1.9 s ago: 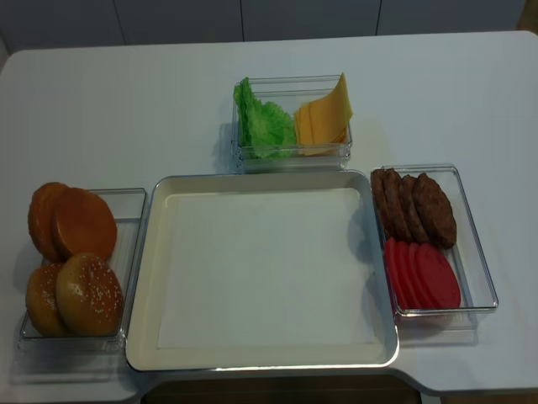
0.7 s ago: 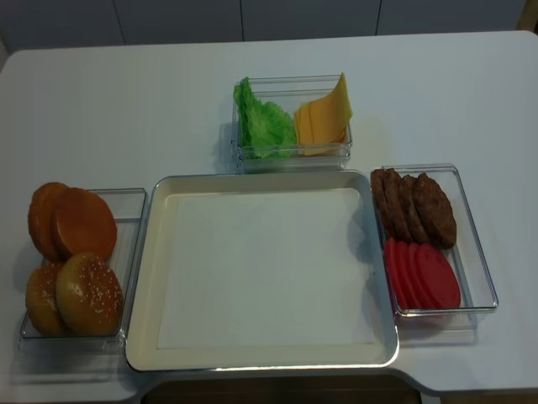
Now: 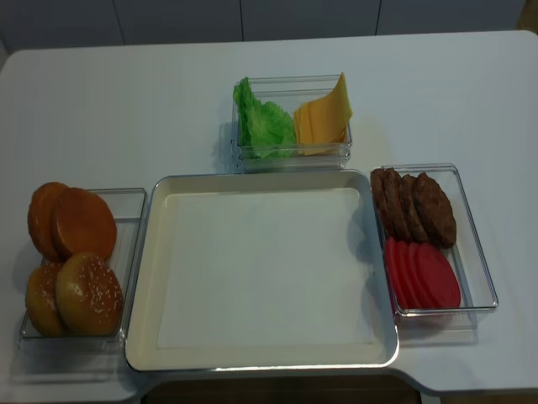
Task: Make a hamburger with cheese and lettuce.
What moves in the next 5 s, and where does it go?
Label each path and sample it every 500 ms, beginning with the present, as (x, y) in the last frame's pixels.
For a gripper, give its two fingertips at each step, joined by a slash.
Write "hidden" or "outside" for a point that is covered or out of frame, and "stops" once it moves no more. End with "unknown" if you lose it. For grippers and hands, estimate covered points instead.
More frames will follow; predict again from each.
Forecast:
black robot gripper: outside outside outside outside (13, 186)/(0, 188) (21, 206)/(1, 210) (36, 215)/(3, 220) (35, 200)/(4, 205) (39, 210)/(8, 215) (43, 214)/(13, 219) (47, 217)/(18, 223)

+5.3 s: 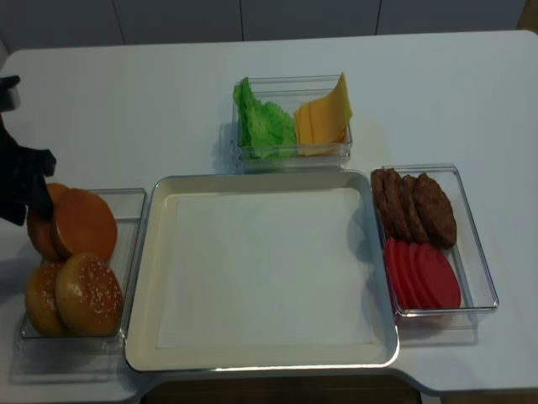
plain bottom bun: (50, 221) (52, 220) (54, 219) (50, 214) (45, 207) (65, 187) (84, 166) (145, 173) (210, 189) (253, 199) (256, 204)
black robot gripper: (49, 219)/(21, 225) (51, 218)/(30, 222) (53, 215)/(37, 219) (48, 208)/(33, 211) (40, 200)/(25, 203) (58, 183)/(43, 184) (76, 165)/(61, 165) (139, 176)/(125, 173) (208, 195)/(196, 188) (253, 208)/(244, 196) (255, 211)/(248, 199)

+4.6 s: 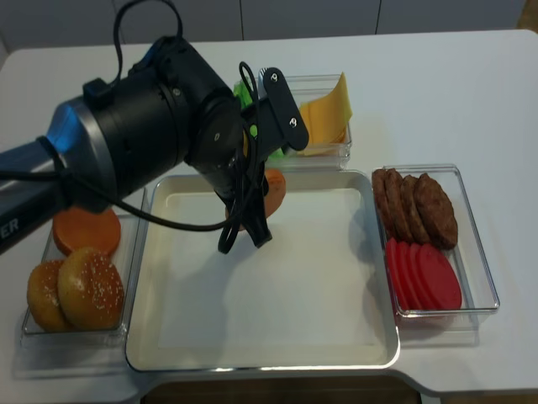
plain bottom bun: (255, 201) (256, 205) (257, 219) (256, 223) (256, 224) (257, 226) (259, 228) (260, 234) (261, 244) (263, 255) (263, 258)
black robot gripper: (255, 210)/(246, 198) (256, 213)/(249, 200) (256, 226)/(251, 213) (256, 232)/(251, 218) (256, 233)/(251, 218) (257, 236)/(252, 218) (259, 243)/(253, 217) (263, 249)/(254, 217) (271, 252)/(255, 223) (279, 256)/(256, 230) (290, 257)/(265, 240)

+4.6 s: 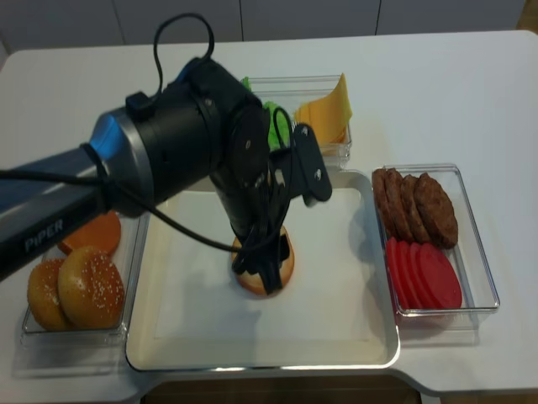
black robot gripper: (282, 258)/(256, 231) (293, 256)/(268, 243) (304, 255)/(279, 255) (303, 253)/(277, 264) (250, 246)/(220, 258) (177, 262)/(148, 279) (79, 307)/(57, 335) (29, 338)/(5, 389) outside outside outside

